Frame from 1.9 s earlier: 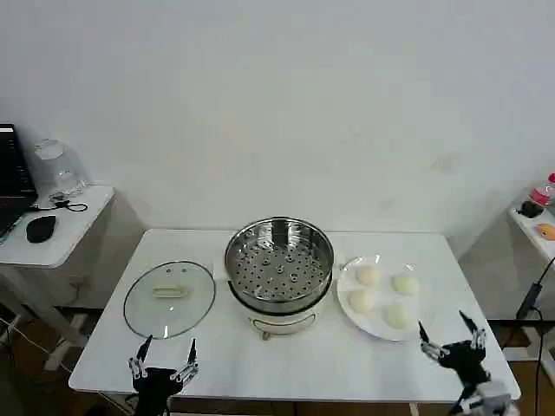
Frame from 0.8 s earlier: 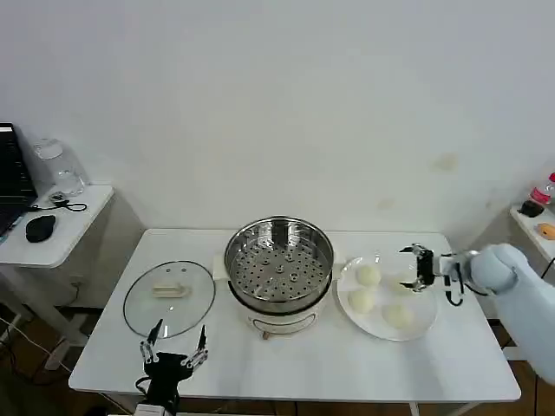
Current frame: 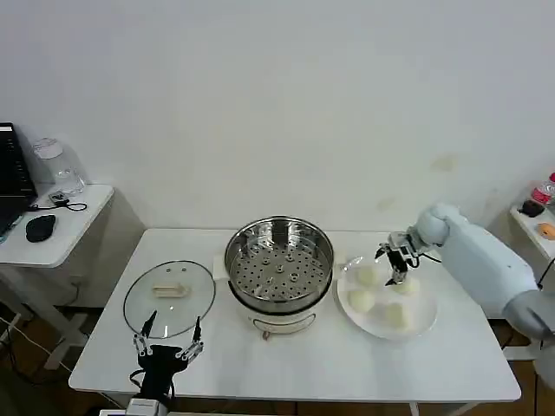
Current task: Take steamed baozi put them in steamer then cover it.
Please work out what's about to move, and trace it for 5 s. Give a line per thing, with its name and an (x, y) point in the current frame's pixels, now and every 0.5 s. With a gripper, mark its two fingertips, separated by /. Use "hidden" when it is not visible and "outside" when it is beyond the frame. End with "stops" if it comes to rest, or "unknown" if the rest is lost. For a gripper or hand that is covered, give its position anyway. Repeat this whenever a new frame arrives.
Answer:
white baozi: (369, 276) (369, 276) (369, 276) (369, 275) (374, 259) (357, 233) (325, 209) (286, 230) (277, 243) stops
robot's left gripper: (160, 308)/(198, 313) (156, 305)/(194, 310) (155, 304)/(193, 308) (152, 303)/(191, 307) (153, 306)/(191, 310) (153, 309)/(192, 312) (148, 306)/(187, 309) (140, 306)/(179, 309) stops
robot's right gripper: (381, 287)/(373, 264) (373, 289)/(363, 267) (373, 290)/(364, 269) (372, 289)/(365, 273) (375, 273)/(368, 257) (371, 227)/(364, 210) (329, 214)/(317, 197) (291, 242)/(276, 229) (285, 250)/(268, 241) (288, 249)/(265, 240) (288, 243)/(263, 232)

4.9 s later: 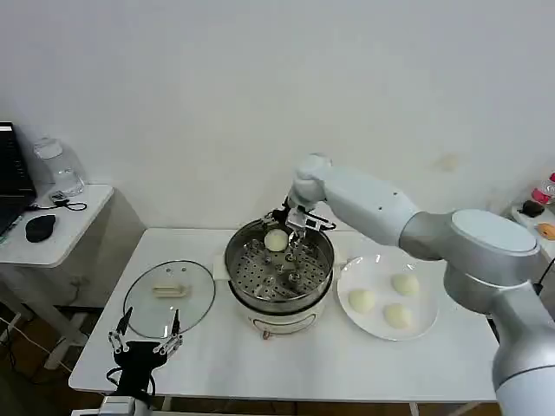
white baozi: (362, 301) (362, 301) (362, 301) (362, 301) (362, 301) (362, 300) (362, 298) (376, 274) (357, 236) (305, 230) (262, 250)
robot's left gripper: (137, 304)/(177, 306) (145, 296)/(185, 300) (153, 293)/(192, 298) (147, 290)/(187, 295) (143, 288)/(183, 292) (141, 289)/(182, 293) (140, 288)/(181, 292) (143, 285)/(184, 290) (143, 281)/(185, 286) (134, 275)/(176, 279) (126, 271)/(170, 275)
robot's right gripper: (288, 246)/(264, 236) (314, 224)/(290, 207) (390, 273)/(371, 248) (392, 309)/(377, 283) (370, 314)/(358, 290) (365, 314)/(354, 292) (363, 310)/(355, 294) (378, 289)/(370, 272) (370, 236)/(362, 216) (303, 242)/(295, 223) (260, 265)/(254, 247)

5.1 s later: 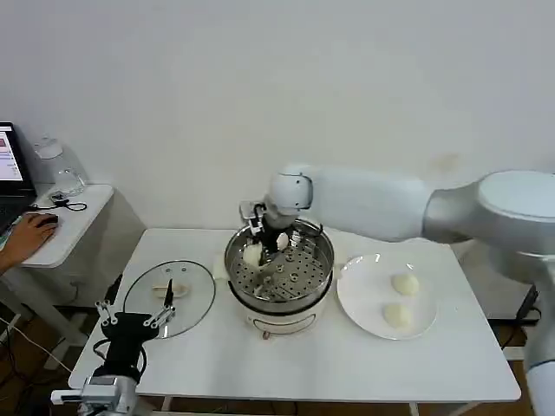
white baozi: (397, 315) (397, 315) (397, 315) (397, 315) (397, 315) (397, 315) (397, 315) (397, 315) (399, 308) (395, 265) (354, 210)
robot's left gripper: (126, 273)/(169, 276) (123, 274)/(167, 277) (125, 271)/(169, 275) (137, 273)/(179, 279) (141, 280)/(183, 286) (138, 283)/(180, 289) (135, 284)/(177, 289) (135, 284)/(176, 289) (134, 283)/(176, 288) (131, 279)/(173, 284) (124, 275)/(168, 280)
robot's right gripper: (255, 269)/(250, 250) (251, 279)/(244, 253) (263, 263)/(256, 237) (354, 249)/(342, 221) (412, 294)/(400, 265) (421, 317)/(409, 290) (401, 325)/(390, 298) (398, 328)/(389, 305) (399, 323)/(391, 303) (397, 283)/(389, 263) (359, 215)/(351, 194)

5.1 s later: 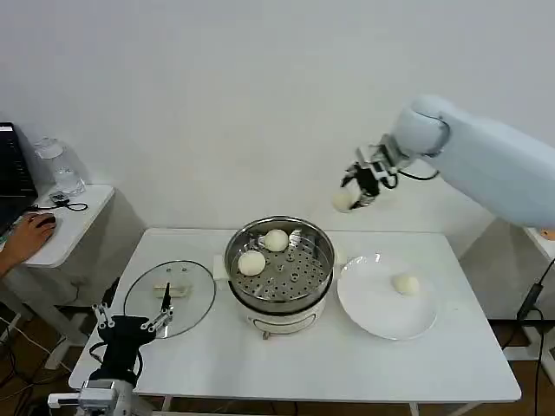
white baozi: (344, 199) (290, 229) (273, 266) (274, 280) (274, 287) stops
robot's left gripper: (123, 275)/(167, 280) (116, 277)/(160, 280) (111, 279)/(156, 282) (111, 278)/(157, 281) (113, 276)/(158, 279) (116, 270)/(161, 274) (126, 268)/(169, 274) (122, 269)/(166, 276) (118, 273)/(161, 278) stops
robot's right gripper: (346, 211)/(338, 190) (290, 244)/(276, 225) (281, 282)/(263, 267) (284, 298)/(263, 286) (287, 295)/(261, 279) (312, 255)/(291, 232) (388, 263)/(378, 235) (421, 288)/(415, 261) (412, 294)/(407, 269) (407, 296)/(403, 272) (406, 295)/(403, 277)

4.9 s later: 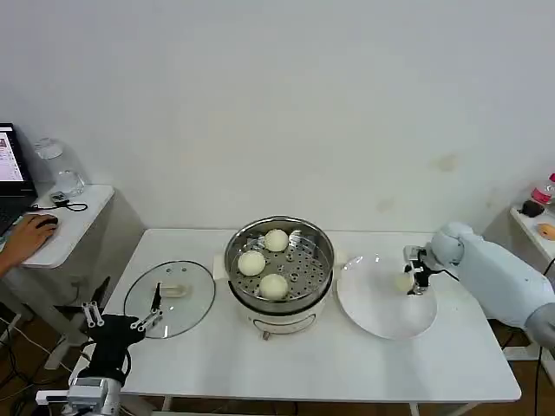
white baozi: (406, 283) (410, 268) (370, 231) (321, 224) (295, 244) (297, 258) (300, 261) stops
robot's right gripper: (406, 296)/(403, 277) (407, 284)/(404, 266) (385, 237)/(382, 215) (322, 234)/(320, 212) (292, 257)/(292, 236) (296, 272)/(295, 251) (300, 276)/(299, 250) (303, 256)/(304, 229) (312, 238)/(319, 210) (326, 203)/(349, 178) (409, 227)/(445, 217)

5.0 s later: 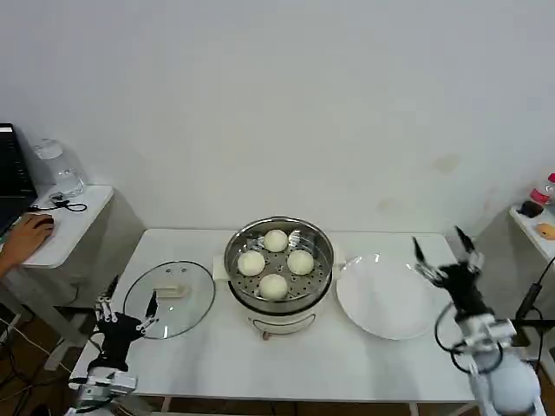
glass lid with cream handle: (169, 299) (169, 299) (169, 299) (169, 299) (169, 297) (165, 294) (155, 286) (144, 262) (181, 243) (224, 241) (265, 243)
robot's left gripper: (122, 274)/(157, 287) (147, 286)/(163, 304) (162, 281)/(171, 300) (169, 275)/(175, 293) (167, 263)/(171, 281) (169, 268)/(169, 268) (160, 264)/(160, 264) (142, 239)/(142, 239) (167, 215)/(167, 215) (231, 209)/(231, 209) (267, 213)/(267, 213)
robot's right gripper: (409, 227)/(445, 217) (455, 279)/(496, 277) (460, 296)/(503, 298) (465, 305)/(509, 307) (466, 308)/(511, 310) (470, 308)/(514, 310) (465, 306)/(508, 308) (455, 304)/(498, 303) (445, 305)/(487, 304) (435, 308)/(474, 307) (431, 310)/(470, 308)

